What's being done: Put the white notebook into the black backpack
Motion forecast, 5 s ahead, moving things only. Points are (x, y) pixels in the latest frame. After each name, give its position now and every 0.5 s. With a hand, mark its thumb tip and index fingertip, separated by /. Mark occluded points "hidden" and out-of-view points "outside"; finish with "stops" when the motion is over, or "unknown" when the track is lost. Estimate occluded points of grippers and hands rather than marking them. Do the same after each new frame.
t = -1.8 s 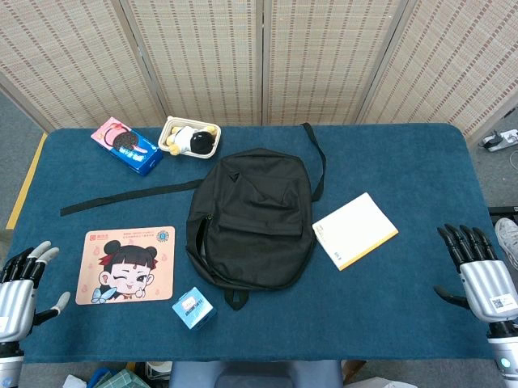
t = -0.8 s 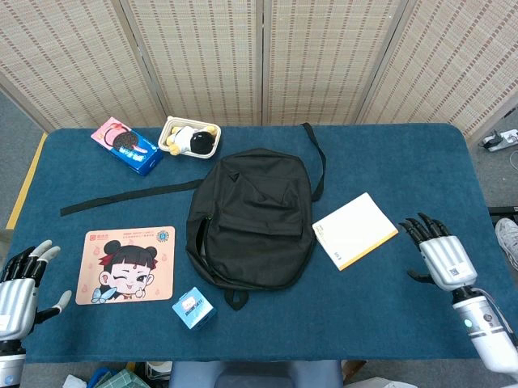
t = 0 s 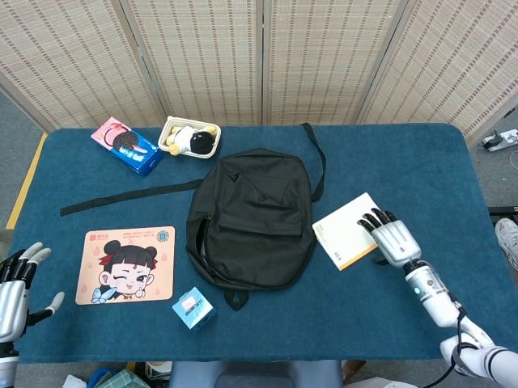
white notebook: (355, 231) (355, 231) (355, 231) (353, 229) (345, 222) (340, 215) (339, 213) (341, 211) (347, 204) (377, 194) (404, 192)
left robot hand: (61, 294)/(49, 251) (61, 294)/(48, 251) (61, 294)/(48, 250) (61, 293)/(48, 250) (61, 293)/(48, 249) (61, 293)/(47, 249) (61, 291)/(47, 248) (59, 288)/(46, 244) (64, 278)/(55, 234) (112, 265)/(119, 224) (178, 270)/(200, 237)
right robot hand: (376, 260)/(359, 222) (366, 259)/(350, 226) (364, 258)/(348, 224) (361, 254)/(346, 221) (355, 245)/(341, 215) (348, 236)/(337, 216) (348, 231)/(344, 223) (352, 226)/(350, 220) (364, 217)/(364, 212) (402, 210)/(403, 203) (431, 211)/(433, 203)

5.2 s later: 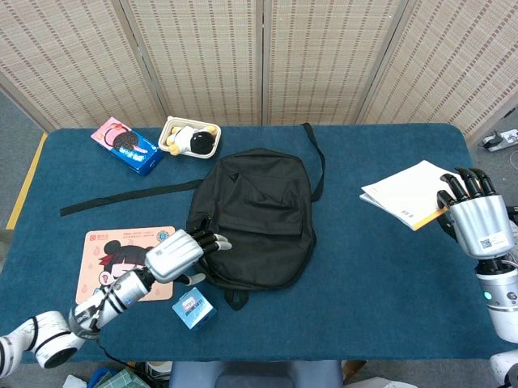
white notebook: (411, 193) (411, 197) (410, 198) (411, 199) (412, 200) (400, 207) (368, 226) (331, 252) (289, 268) (265, 252) (259, 240)
left robot hand: (203, 276)/(231, 247) (223, 274)/(250, 245) (219, 270)/(243, 242) (220, 263)/(235, 239) (222, 255)/(227, 243) (225, 236)/(226, 229) (227, 207)/(227, 199) (224, 183)/(222, 175) (225, 179)/(222, 171) stops
right robot hand: (437, 213)/(440, 205) (437, 217)/(440, 209) (436, 218)/(440, 209) (437, 218)/(440, 210) (438, 219)/(441, 211) (427, 226)/(430, 218) (399, 242)/(400, 234) (366, 267)/(363, 259) (321, 276)/(318, 269) (290, 261)/(286, 254) (272, 251)/(269, 246)

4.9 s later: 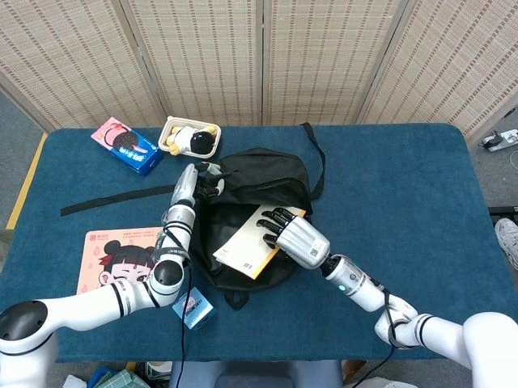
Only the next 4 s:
white notebook: (260, 238) (254, 246) (259, 230) (257, 224) (254, 224) (253, 226) hidden hidden hidden
left robot hand: (222, 180)/(220, 173) (219, 180)/(217, 173) (217, 181)/(215, 174) (215, 180)/(213, 173) (214, 181)/(212, 174) (210, 181)/(210, 173) (208, 184)/(206, 162) (178, 191)/(175, 160) (128, 210)/(128, 175)
right robot hand: (274, 250)/(270, 245) (268, 255)/(265, 251) (268, 243)/(265, 237) (261, 238)/(257, 231) (253, 239)/(248, 230) (253, 246)/(234, 217) (288, 261)/(264, 223) (340, 256)/(322, 215) (388, 245)/(376, 213)

